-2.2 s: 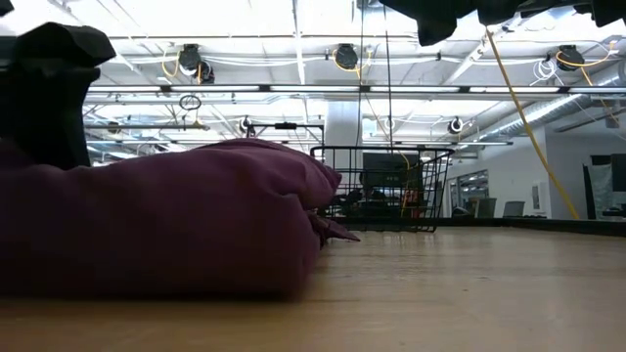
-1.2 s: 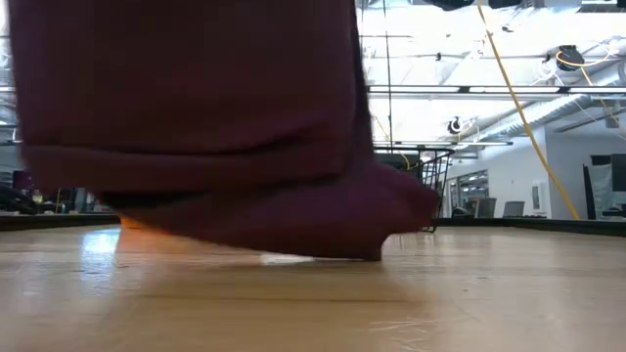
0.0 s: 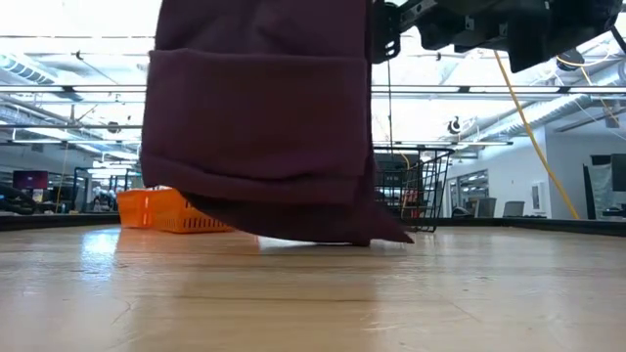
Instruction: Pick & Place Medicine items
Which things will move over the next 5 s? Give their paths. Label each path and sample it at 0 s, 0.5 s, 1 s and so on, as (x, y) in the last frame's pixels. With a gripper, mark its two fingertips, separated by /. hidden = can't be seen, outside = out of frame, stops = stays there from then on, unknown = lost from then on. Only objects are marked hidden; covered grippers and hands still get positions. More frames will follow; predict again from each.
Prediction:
folded maroon cloth: (262, 113) (298, 104) (312, 97) (321, 80) (337, 57) (359, 118) (373, 161) (377, 170) (378, 182) (378, 187) (378, 187)
robot's right gripper: outside/(329, 1) outside/(327, 21) outside/(329, 13) outside outside (361, 63)/(361, 65) (362, 114)/(363, 116) (365, 131)/(371, 136) (374, 148)/(388, 144) (377, 133)/(391, 130) (440, 43)/(451, 50)

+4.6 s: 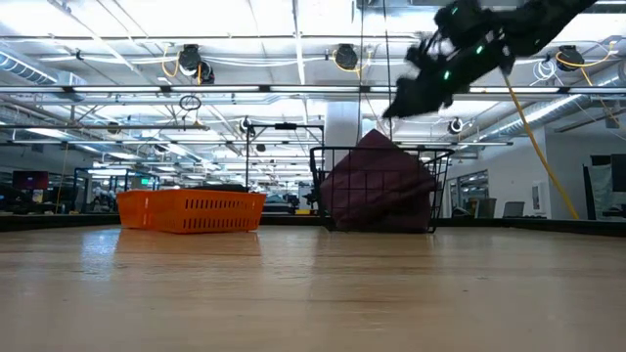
robot's left gripper: outside outside (158, 76)/(156, 58) (161, 98)/(156, 79) (163, 108)/(157, 92) stops
robot's right gripper: (380, 114)/(394, 114) (458, 32)/(469, 42) (511, 24)/(517, 41) (495, 33)/(482, 60) (479, 62)/(466, 86) (475, 102)/(465, 119) (471, 118)/(466, 136) stops

